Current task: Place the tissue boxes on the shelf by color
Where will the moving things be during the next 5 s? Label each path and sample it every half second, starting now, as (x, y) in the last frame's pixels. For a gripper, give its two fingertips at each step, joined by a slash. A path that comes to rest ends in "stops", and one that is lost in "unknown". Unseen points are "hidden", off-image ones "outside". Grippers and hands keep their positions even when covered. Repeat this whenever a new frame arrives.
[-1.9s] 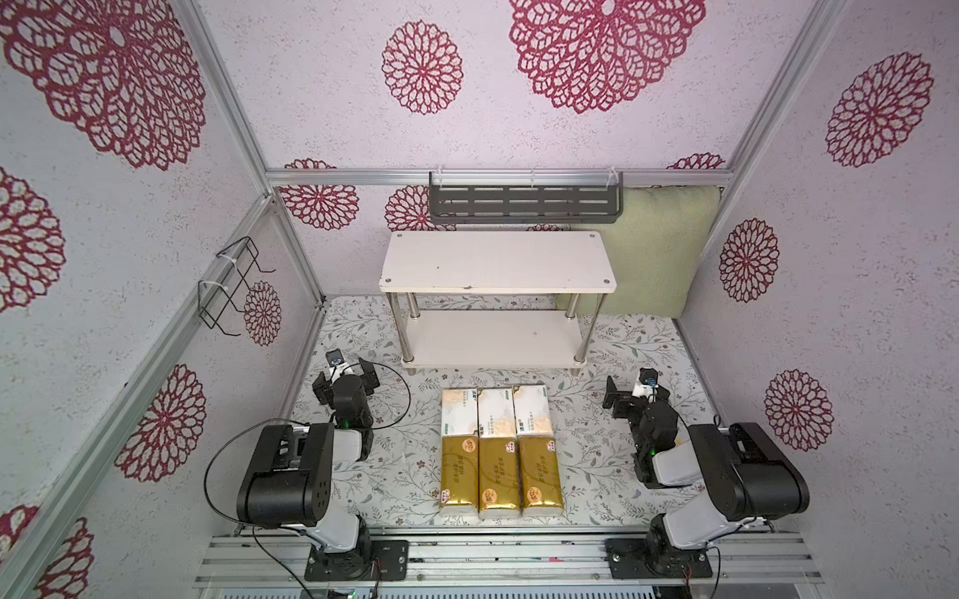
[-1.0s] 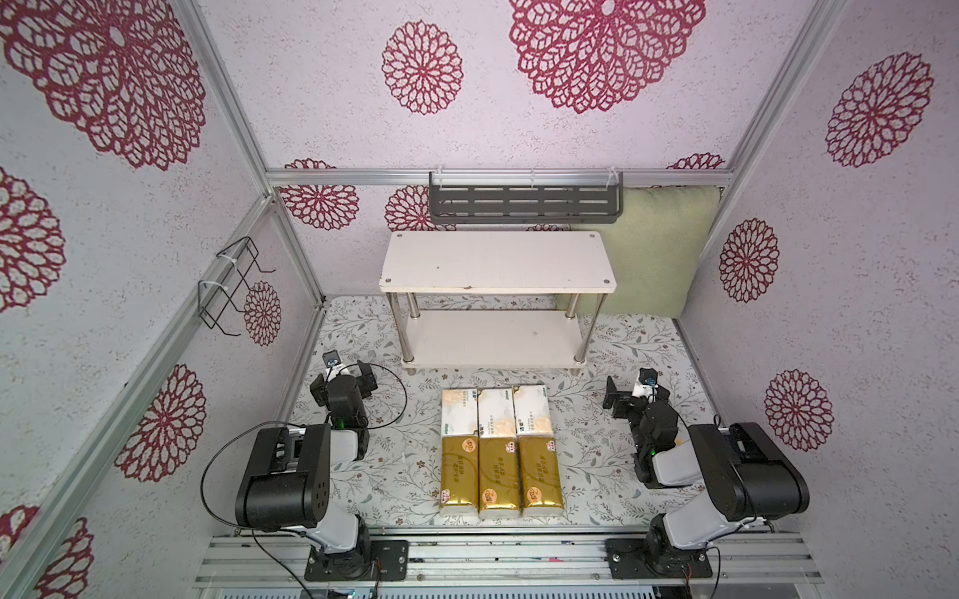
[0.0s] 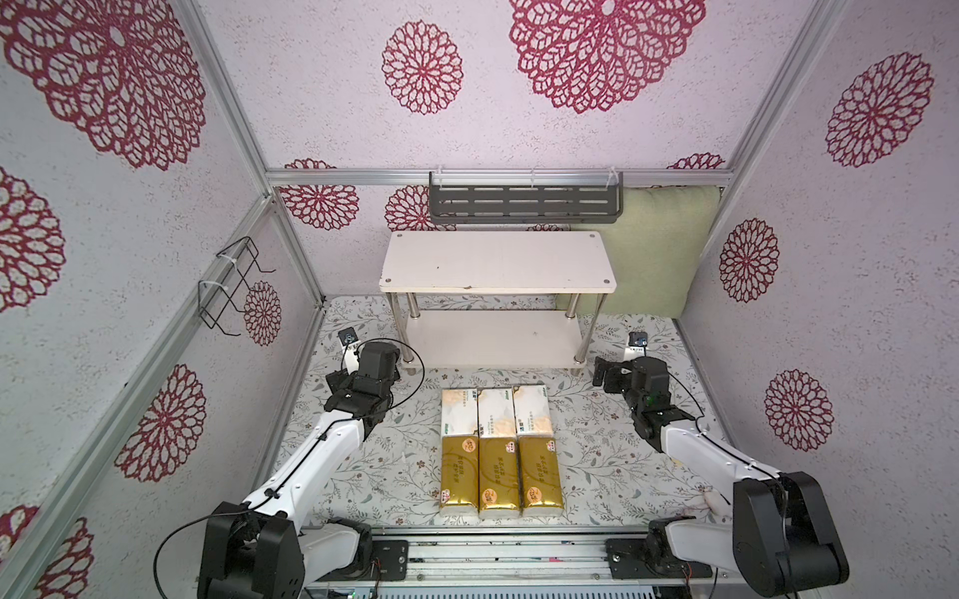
robot's left gripper: (339, 376)/(377, 359) (349, 399)/(387, 381) (351, 410)/(388, 392) (354, 413)/(391, 395) stops
robot's right gripper: (596, 360)/(634, 362) (571, 396)/(608, 399) (556, 421)/(592, 424) (536, 444)/(573, 444) (521, 458)/(560, 457) (517, 470)/(557, 469) (525, 478)/(564, 479) (531, 466)/(567, 468) (531, 467)/(570, 469) (531, 477)/(572, 478) (530, 482)/(572, 484)

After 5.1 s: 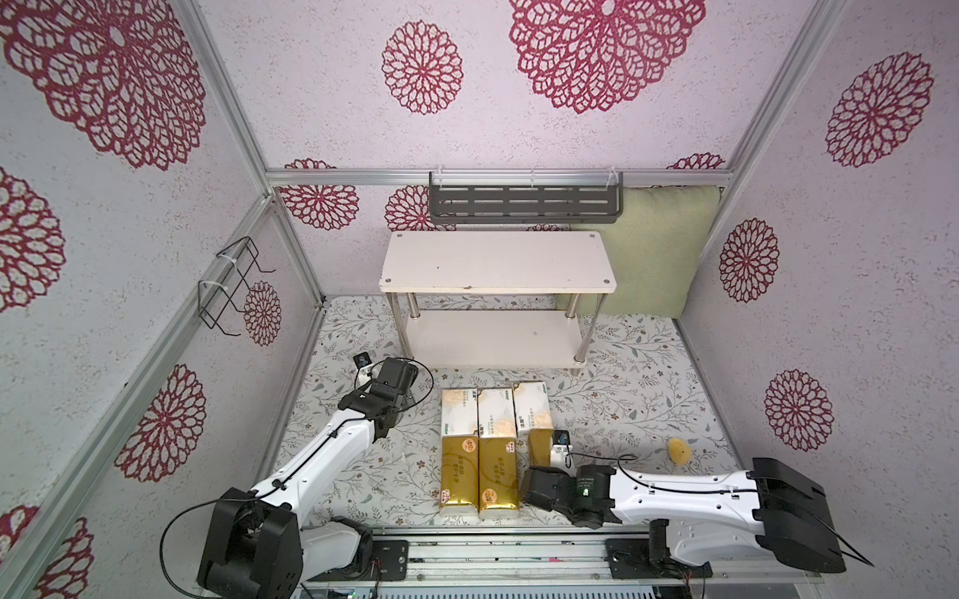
gold tissue pack: (548, 467) (550, 467) (550, 467) (551, 466) (556, 460) (560, 419) (556, 367) (553, 344) (548, 335) stops
robot's right gripper: (530, 482)/(572, 484) (535, 482)/(575, 485) (537, 484)/(572, 486) (543, 483)/(575, 485) (549, 478)/(583, 480) (550, 439)/(584, 440) (546, 388)/(578, 387) (545, 362)/(574, 362) (539, 350)/(566, 350) stops

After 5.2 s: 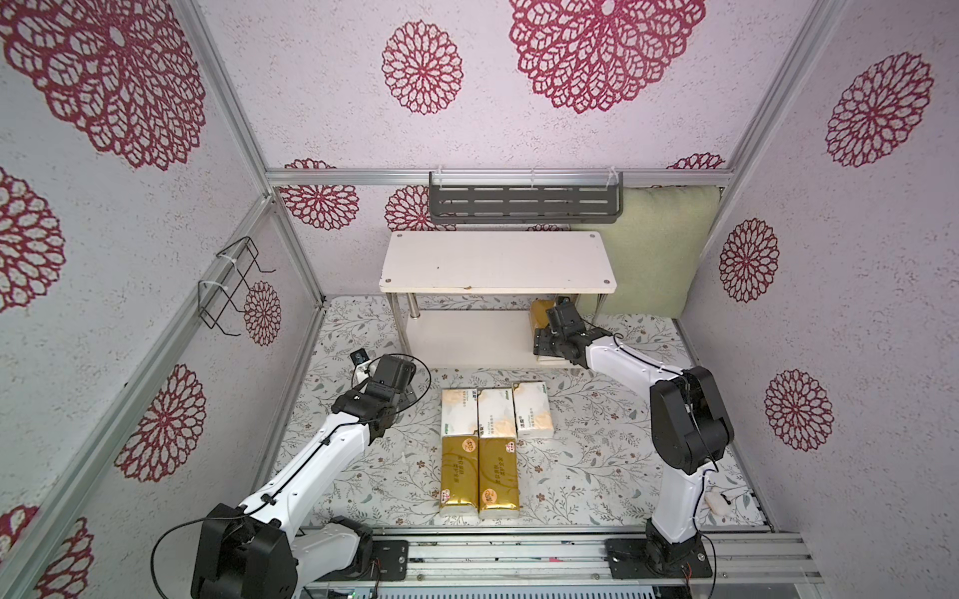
robot's right gripper: (539, 340)/(565, 343) (537, 339)/(567, 342) (534, 337)/(568, 341) (534, 337)/(568, 340) (534, 339)/(570, 342) (538, 342)/(575, 346) (532, 366)/(571, 367) (524, 413)/(564, 413) (517, 443)/(557, 442) (499, 461)/(538, 457) (485, 464)/(523, 459)

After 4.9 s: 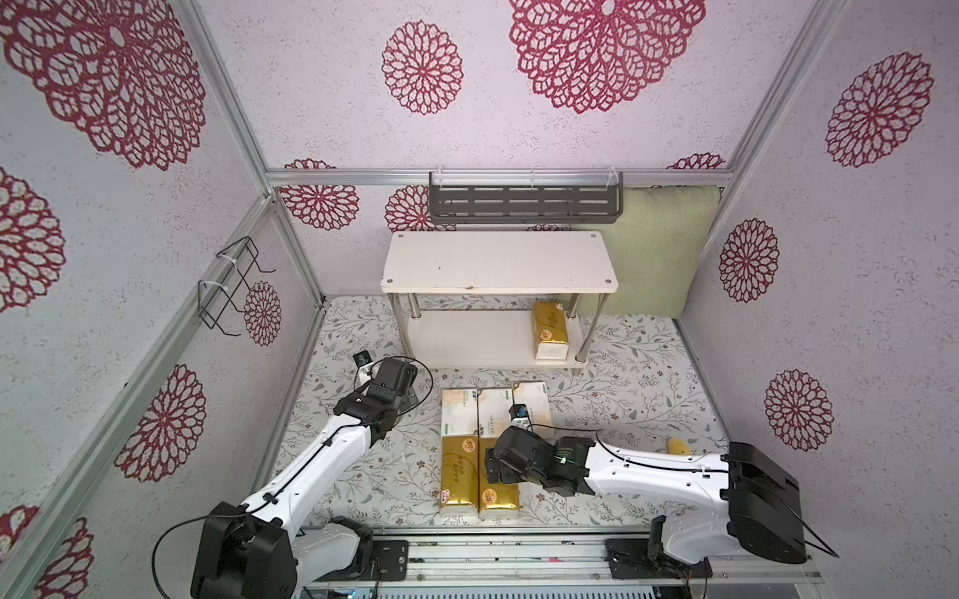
robot's right gripper: (486, 462)/(525, 458) (481, 467)/(519, 462) (479, 468)/(517, 464) (486, 466)/(519, 464) (496, 456)/(529, 455) (495, 457)/(532, 454) (494, 470)/(532, 466) (493, 480)/(532, 474) stops

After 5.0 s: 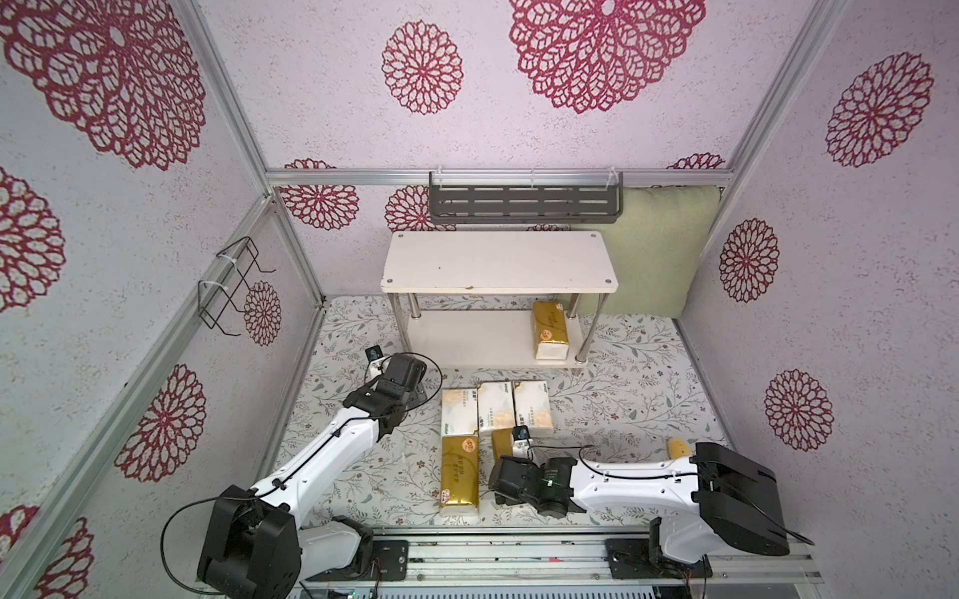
gold tissue pack: (511, 469) (512, 464) (507, 428) (507, 376) (498, 350) (494, 337) stops
robot's right gripper: (499, 481)/(535, 476) (503, 480)/(538, 473) (494, 451)/(530, 443) (498, 392)/(532, 387) (488, 363)/(519, 360) (480, 349)/(510, 348) (480, 343)/(509, 342) stops

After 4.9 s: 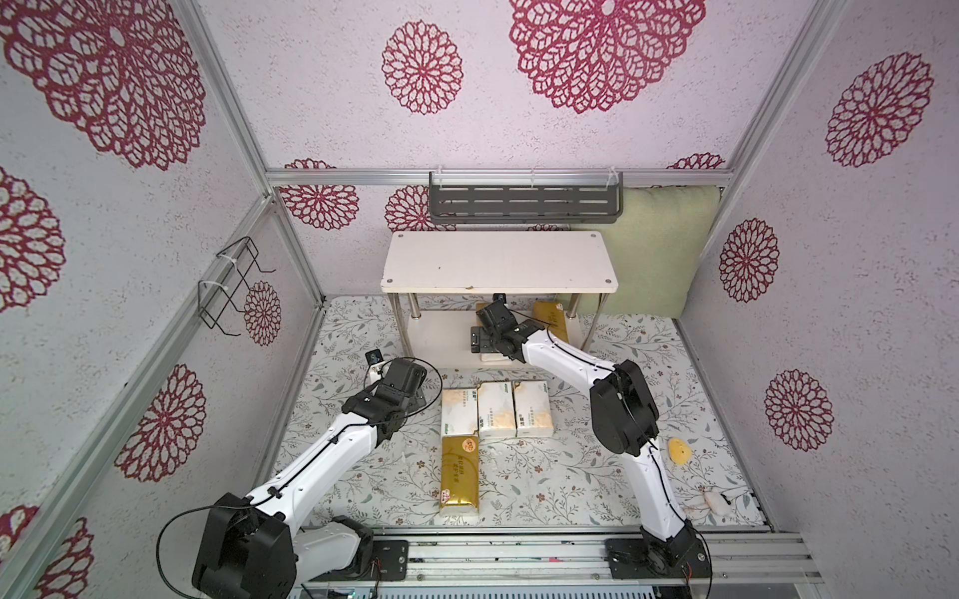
robot's left gripper: (372, 405)/(410, 390) (372, 405)/(410, 390) (371, 405)/(409, 389) (371, 405)/(409, 389) (376, 406)/(413, 390) (386, 418)/(425, 404) (400, 441)/(441, 430) (415, 460)/(458, 456) (426, 470)/(468, 469) (436, 474)/(478, 474) (435, 479)/(477, 480)
robot's right gripper: (478, 337)/(512, 337) (478, 336)/(512, 335) (478, 334)/(512, 334) (478, 330)/(513, 330) (484, 333)/(520, 334) (500, 349)/(537, 348) (519, 372)/(557, 371) (526, 382)/(564, 380) stops

